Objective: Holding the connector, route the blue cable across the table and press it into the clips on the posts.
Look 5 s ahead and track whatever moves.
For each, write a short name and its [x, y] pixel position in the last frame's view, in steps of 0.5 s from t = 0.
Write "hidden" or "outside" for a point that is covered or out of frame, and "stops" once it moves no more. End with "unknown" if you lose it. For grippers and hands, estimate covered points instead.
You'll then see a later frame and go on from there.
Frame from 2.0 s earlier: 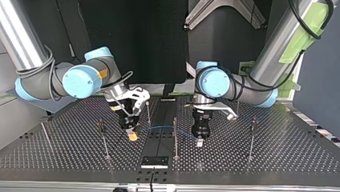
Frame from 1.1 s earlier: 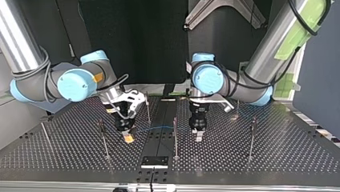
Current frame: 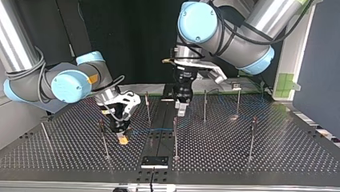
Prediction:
robot's left gripper: [179, 111] [165, 113] [157, 117] [150, 127] [148, 130] [153, 136] [154, 137] [154, 135] [160, 125] [161, 118] [162, 110]
robot's right gripper: [127, 136] [126, 136] [125, 136] [125, 136] [125, 136] [125, 136] [126, 136] [126, 136] [130, 131] [134, 118] [133, 107]

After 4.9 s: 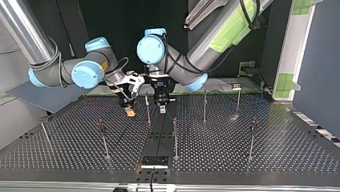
blue cable with connector: [205, 104] [204, 103] [201, 102] [200, 100] [199, 100] [198, 102] [198, 103] [197, 104] [196, 104] stops
robot's left gripper: [163, 112] [162, 104] [162, 91] [163, 77] [164, 76] [159, 84] [157, 94] [159, 99] [158, 106] [161, 110] [161, 103]
robot's right gripper: [133, 109] [133, 101] [127, 97] [128, 88] [130, 82] [124, 90] [122, 94] [121, 96] [118, 99] [113, 103] [110, 104]

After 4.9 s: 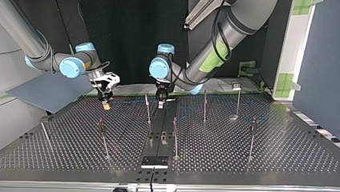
robot's left gripper: [161, 105] [155, 97] [143, 86] [133, 93] [131, 92] [130, 95] [129, 103] [133, 103] stops

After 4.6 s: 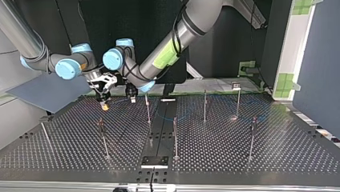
blue cable with connector: [192, 104] [188, 105] [185, 105] [181, 106] [180, 107] stops
robot's left gripper: [133, 102] [131, 104] [125, 105] [118, 105] [120, 115] [121, 120] [121, 129] [123, 136] [120, 129] [123, 119] [117, 106]
robot's right gripper: [108, 105] [105, 108] [97, 114] [84, 120] [84, 121] [81, 123] stops

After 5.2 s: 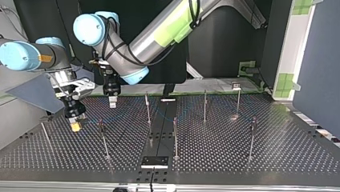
robot's left gripper: [112, 103] [106, 98] [112, 98] [118, 90] [127, 82] [150, 85] [171, 87] [178, 81] [178, 69] [179, 62] [179, 62]

